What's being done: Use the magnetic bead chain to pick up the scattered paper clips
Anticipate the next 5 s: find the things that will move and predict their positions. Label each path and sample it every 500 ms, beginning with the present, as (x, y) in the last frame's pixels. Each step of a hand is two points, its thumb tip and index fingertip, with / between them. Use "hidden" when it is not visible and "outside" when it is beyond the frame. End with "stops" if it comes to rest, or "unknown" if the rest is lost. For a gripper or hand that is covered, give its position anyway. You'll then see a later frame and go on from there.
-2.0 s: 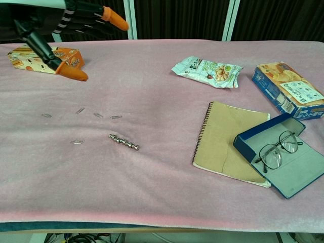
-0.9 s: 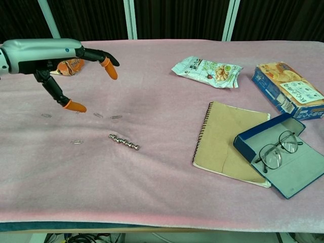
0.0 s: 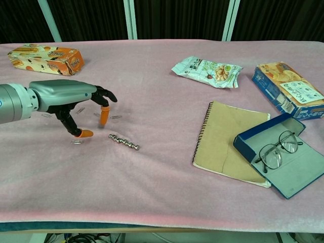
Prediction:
magnetic bead chain: (124, 142) (124, 142) (124, 142) (124, 142) (124, 142) (123, 142) (122, 136) (121, 124) (119, 110) (118, 105) (113, 96)
silver paper clip: (116, 117) (116, 117) (116, 117) (116, 117) (116, 117) (116, 117) (116, 117) (116, 117) (117, 117) (118, 117) (113, 110)
robot hand with orange fingertips: (93, 134)/(102, 125) (107, 137)/(114, 131) (107, 138)/(113, 134) (107, 139)/(112, 135) (109, 140)/(113, 136) (109, 137)/(113, 134) (110, 128)/(113, 126) (112, 113)/(115, 112) (113, 100)/(117, 98) (114, 94)/(117, 93) (109, 87)/(112, 85)

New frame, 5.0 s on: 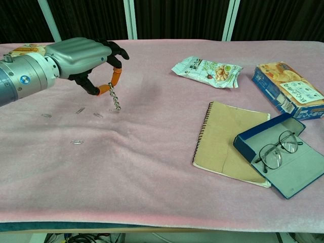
magnetic bead chain: (114, 96) (96, 95) (90, 101) (82, 97) (72, 94) (68, 95) (70, 97) (76, 99) (76, 96) (62, 94) (25, 97)
silver paper clip: (114, 110) (96, 108) (90, 114) (83, 110) (73, 107) (70, 109) (71, 110) (75, 111) (76, 109) (63, 107) (27, 111)
silver paper clip: (98, 115) (98, 115) (95, 115) (87, 110) (78, 108) (74, 109) (75, 111) (79, 111) (80, 109) (67, 107) (32, 110)
silver paper clip: (80, 110) (80, 110) (80, 110) (80, 110) (80, 110) (80, 110) (80, 110) (80, 110) (81, 109) (67, 107) (32, 110)
robot hand with orange fingertips: (110, 87)/(113, 85) (92, 86)/(95, 84) (85, 91)/(88, 89) (77, 86)/(80, 85) (67, 84)/(70, 83) (63, 85)/(66, 84) (65, 87)/(68, 85) (71, 88)/(74, 87) (72, 87)/(75, 85) (55, 83)/(58, 82) (17, 87)/(21, 85)

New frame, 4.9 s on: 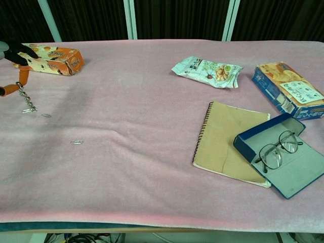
magnetic bead chain: (26, 97) (21, 98) (30, 102) (34, 102) (40, 96) (50, 107) (60, 118) (66, 124) (69, 127) (71, 122) (97, 108)
silver paper clip: (28, 110) (25, 112) (33, 115) (36, 115) (43, 110) (53, 121) (61, 132) (67, 137) (70, 140) (72, 136) (98, 121)
silver paper clip: (33, 110) (30, 111) (37, 115) (40, 115) (47, 110) (57, 121) (66, 131) (71, 137) (74, 140) (76, 135) (102, 121)
silver paper clip: (32, 110) (29, 111) (37, 115) (40, 115) (47, 110) (57, 121) (65, 131) (71, 137) (74, 141) (76, 136) (102, 121)
silver paper clip: (47, 115) (47, 115) (46, 116) (46, 116) (53, 111) (62, 122) (71, 133) (76, 139) (79, 141) (82, 137) (106, 123)
silver paper clip: (77, 142) (77, 142) (77, 142) (77, 142) (77, 142) (77, 142) (77, 142) (77, 142) (77, 142) (79, 137) (104, 123)
robot hand with orange fingertips: (19, 87)/(22, 85) (12, 88)/(16, 86) (22, 92)/(25, 90) (26, 92)/(29, 90) (32, 86)/(35, 85) (42, 95)/(45, 93) (54, 107)/(57, 106) (60, 113)/(63, 111) (63, 116)/(67, 115) (65, 112)/(69, 111) (92, 97)/(95, 95)

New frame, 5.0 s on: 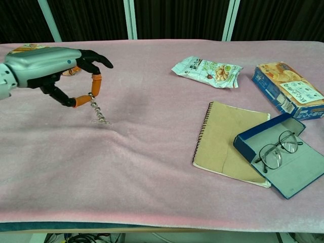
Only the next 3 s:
magnetic bead chain: (97, 108) (133, 108) (140, 113) (132, 122) (130, 125) stops
silver paper clip: (98, 121) (133, 121) (139, 126) (143, 128) stops
silver paper clip: (102, 121) (136, 122) (144, 126) stops
silver paper clip: (102, 121) (136, 123) (143, 126) stops
silver paper clip: (106, 123) (139, 123) (148, 126) stops
silver paper clip: (104, 123) (136, 124) (145, 127) stops
robot hand with orange fingertips: (92, 97)/(95, 95) (130, 98)/(133, 97) (135, 102)/(138, 100) (111, 106)/(128, 83) (63, 78)/(85, 38) outside outside

